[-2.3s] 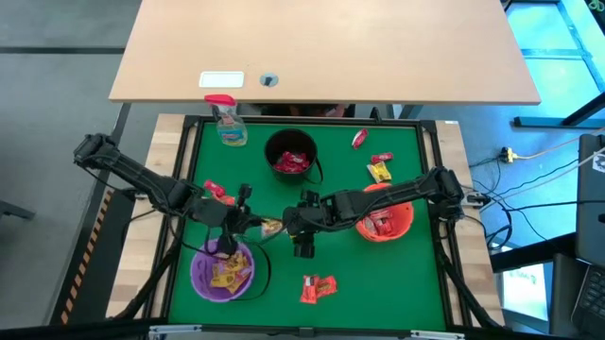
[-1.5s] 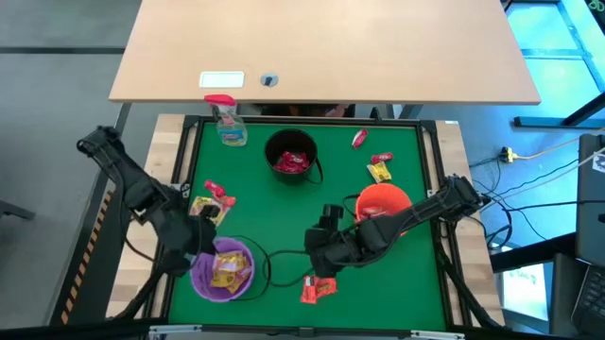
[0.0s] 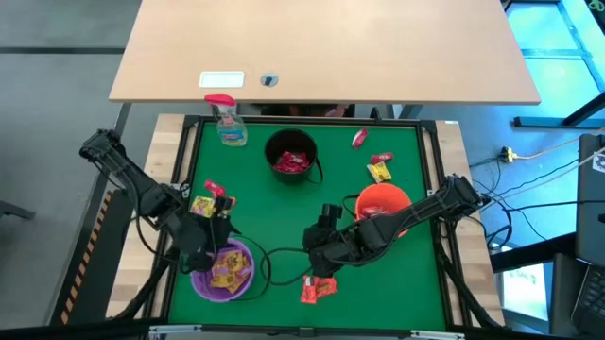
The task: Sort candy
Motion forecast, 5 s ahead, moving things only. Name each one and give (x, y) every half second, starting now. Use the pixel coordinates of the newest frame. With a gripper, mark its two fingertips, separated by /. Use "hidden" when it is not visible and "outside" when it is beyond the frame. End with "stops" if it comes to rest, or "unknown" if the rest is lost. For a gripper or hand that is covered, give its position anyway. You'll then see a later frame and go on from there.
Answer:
robot's left gripper: (241, 236)/(237, 245) (253, 233)/(249, 242) (258, 231)/(253, 240) (259, 223)/(255, 232) (263, 207)/(261, 216) stops
robot's right gripper: (309, 245)/(312, 228) (313, 256)/(315, 238) (311, 266)/(313, 248) (310, 268)/(312, 250) (305, 270)/(308, 252) (303, 275)/(305, 257) (303, 276)/(305, 258) (303, 278)/(305, 260) (303, 280)/(304, 262) (305, 287)/(305, 269) (306, 296)/(303, 277)

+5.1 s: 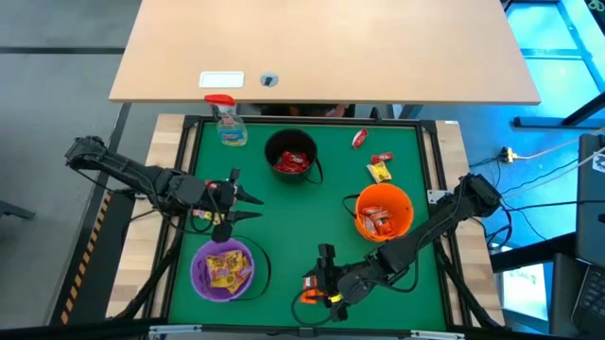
orange candy packet: (309, 289) (309, 289) (309, 289) (309, 289) (309, 289) (309, 289) (307, 288) (305, 287) (302, 286) (300, 279) (302, 278)
orange candy packet: (324, 286) hidden hidden hidden hidden (322, 285) (316, 284) (312, 283) (310, 281) (310, 271) (328, 259)
robot's right gripper: (306, 296)/(303, 277) (304, 294)/(302, 276) (305, 297)/(302, 279) (315, 297)/(313, 280) (319, 293)/(314, 278) (317, 290)/(312, 275) (312, 289)/(306, 275) (310, 283)/(308, 279) (305, 281)/(305, 280) (314, 267)/(314, 267) (333, 255)/(333, 255)

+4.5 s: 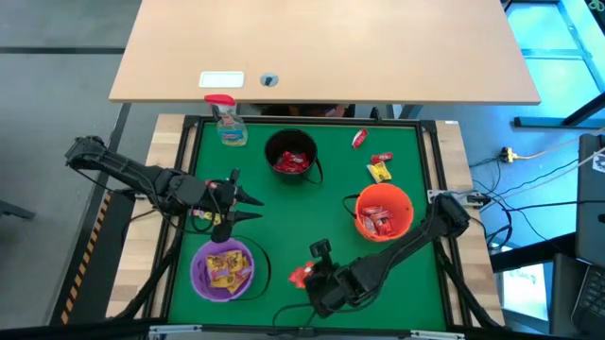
orange candy packet: (309, 272) (326, 259) (338, 237) (365, 219) (379, 214) (379, 218) stops
robot's right gripper: (313, 269)/(312, 268) (331, 257)/(331, 257) (344, 231)/(344, 231) (369, 217)/(369, 217) (391, 211)/(391, 211) (391, 217)/(396, 206) (369, 232)/(370, 217) (337, 258)/(336, 242) (326, 268)/(325, 252) (317, 280)/(315, 264) (309, 287)/(308, 271)

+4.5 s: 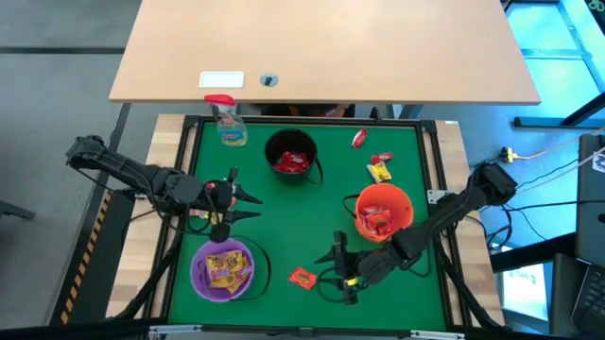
robot's right gripper: (317, 280)/(315, 264) (309, 287)/(308, 271) (309, 291)/(306, 275) (310, 295)/(307, 280) (312, 296)/(309, 281) (314, 292)/(312, 276) (312, 291)/(310, 276) (311, 290)/(309, 274) stops

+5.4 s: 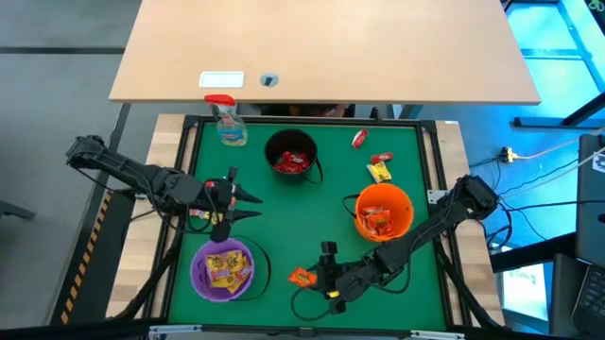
robot's right gripper: (308, 287)/(307, 271) (309, 287)/(307, 272) (309, 289)/(306, 273) (308, 295)/(304, 280) (309, 295)/(305, 280) (311, 301)/(306, 281) (309, 297)/(303, 272) (312, 295)/(306, 272) (310, 291)/(306, 270) (307, 285)/(305, 275) (305, 282)/(305, 280)

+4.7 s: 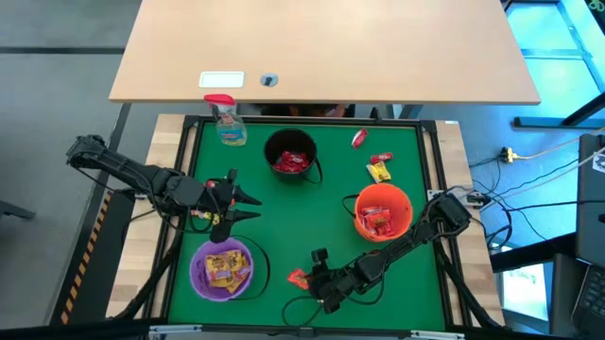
orange candy packet: (301, 280) (303, 278) (305, 277) (321, 260) (356, 225) (375, 211) stops
robot's right gripper: (306, 283)/(305, 277) (302, 287)/(302, 285) (304, 285)/(304, 283) (322, 268)/(322, 266) (369, 231)/(369, 229) (388, 214)/(389, 213) (386, 219)/(390, 210) (379, 216)/(384, 206) (360, 216)/(365, 205) (344, 217)/(350, 207) (334, 223)/(339, 212)

